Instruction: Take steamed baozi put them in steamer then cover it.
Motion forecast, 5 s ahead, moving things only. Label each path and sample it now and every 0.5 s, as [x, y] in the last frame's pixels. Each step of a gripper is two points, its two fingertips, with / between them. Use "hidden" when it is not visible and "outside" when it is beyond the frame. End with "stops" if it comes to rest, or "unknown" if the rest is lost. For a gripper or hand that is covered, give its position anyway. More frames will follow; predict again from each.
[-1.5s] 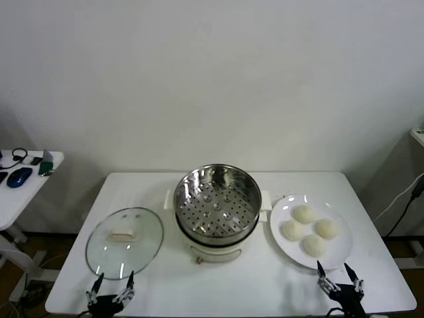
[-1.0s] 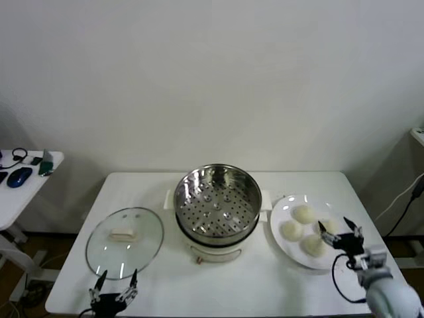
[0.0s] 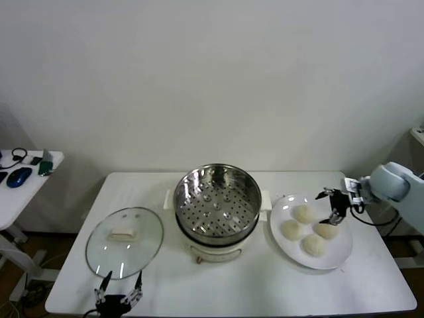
white baozi: [303, 214] [302, 214] [302, 213] [295, 209] [266, 194] [236, 178] [219, 180] [218, 185] stops
robot's right gripper: [316, 200]/[320, 224] [311, 198]/[317, 219] [304, 202]/[310, 222] [301, 203]/[306, 220] [282, 166]/[292, 183] [224, 157]/[244, 170] [209, 179]/[229, 185] [210, 186]/[230, 191] [217, 168]/[240, 178] [286, 172]/[300, 195] [298, 207]/[306, 230]

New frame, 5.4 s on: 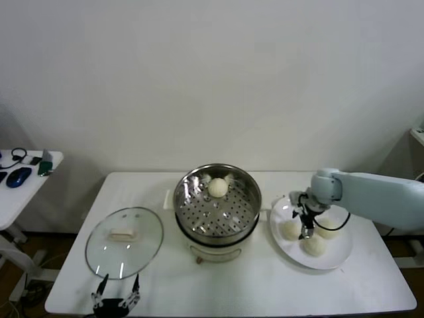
white baozi: [292, 230] [290, 225] [284, 170] [237, 184] [199, 196] [197, 203] stops
white baozi: [314, 245] [314, 245] [314, 245] [314, 245] [314, 245] [314, 245] [314, 245] [314, 245] [314, 245] [313, 244] [287, 194]
robot's left gripper: [108, 273]/[137, 273] [107, 272]/[137, 272] [109, 269]/[138, 269] [107, 266]/[136, 267] [106, 267]/[135, 267] [108, 266]/[137, 267] stops
robot's right gripper: [294, 218]/[300, 239] [292, 215]/[296, 230] [283, 161]/[287, 177] [216, 166]/[221, 183] [203, 188]/[206, 204] [200, 191]/[203, 212] [247, 168]/[255, 193] [308, 206]/[317, 231] [317, 228]/[325, 253] [312, 235]/[317, 254] [301, 195]/[310, 212]

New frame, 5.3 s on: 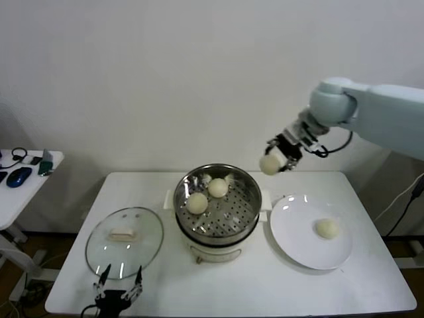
white baozi: [271, 164] [226, 206] [218, 218] [215, 223] stops
white baozi: [327, 229] [327, 229] [327, 229] [327, 229] [327, 229] [327, 229] [322, 224] [302, 204] [281, 183] [262, 171] [245, 190]
robot's left gripper: [111, 264]/[140, 265] [106, 262]/[136, 263] [103, 263]/[133, 263] [104, 264]/[134, 264] [105, 261]/[135, 261] [107, 264]/[136, 264] [108, 269]/[137, 269] [106, 269]/[136, 269] [105, 266]/[135, 267] [105, 263]/[134, 263] [102, 262]/[132, 262]
robot's right gripper: [264, 157]/[278, 173] [217, 202]/[238, 210] [207, 219]/[228, 224] [211, 203]/[236, 212] [292, 162]/[311, 182] [326, 198]/[337, 221] [329, 214]/[337, 236] [325, 216]/[330, 233] [312, 190]/[317, 205] [257, 161]/[264, 179] [244, 185]/[250, 204]

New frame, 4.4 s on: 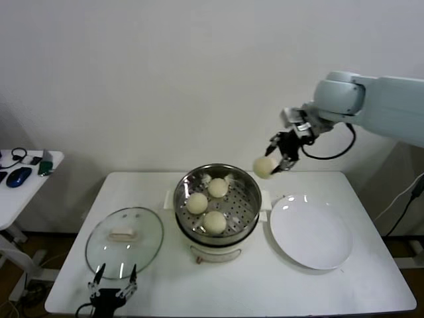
white baozi: [265, 167] [248, 186] [235, 202] stops
robot's left gripper: [105, 263]/[135, 263] [103, 262]/[133, 262] [101, 262]/[131, 262] [99, 258]/[129, 257] [95, 241]/[126, 241] [99, 222]/[130, 225] [100, 214]/[132, 223] [95, 223]/[118, 236] [101, 230]/[112, 243] [111, 226]/[118, 240] [116, 219]/[121, 232]
robot's right gripper: [267, 157]/[273, 175] [246, 182]/[252, 201] [237, 192]/[241, 210] [244, 163]/[249, 187] [265, 121]/[253, 142] [297, 128]/[276, 142] [320, 201]/[297, 207] [337, 236]/[311, 238] [346, 246]/[319, 245] [349, 252]/[321, 250] [351, 255]/[323, 252]

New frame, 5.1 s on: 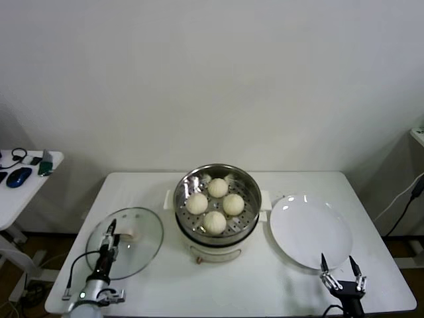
glass lid with white handle: [125, 243] [123, 242] [123, 236] [129, 208] [152, 193] [198, 196] [224, 198] [220, 200] stops
robot's left gripper: [116, 220]/[121, 231] [119, 224]/[120, 228] [116, 221]/[116, 223] [96, 185]/[97, 186] [145, 170]/[146, 171] [198, 169]/[198, 171] [220, 174]/[220, 175] [216, 176]/[216, 178] [213, 178]/[213, 180] [213, 179]/[214, 182] [211, 174]/[216, 189]
robot's right gripper: [350, 255]/[322, 252] [348, 254]/[320, 251] [351, 250]/[322, 247] [353, 246]/[324, 244] [352, 241]/[322, 239] [353, 241]/[323, 239] [357, 241]/[327, 239] [358, 242]/[329, 240] [358, 242]/[328, 240] [357, 240]/[328, 239] [354, 238]/[325, 236]

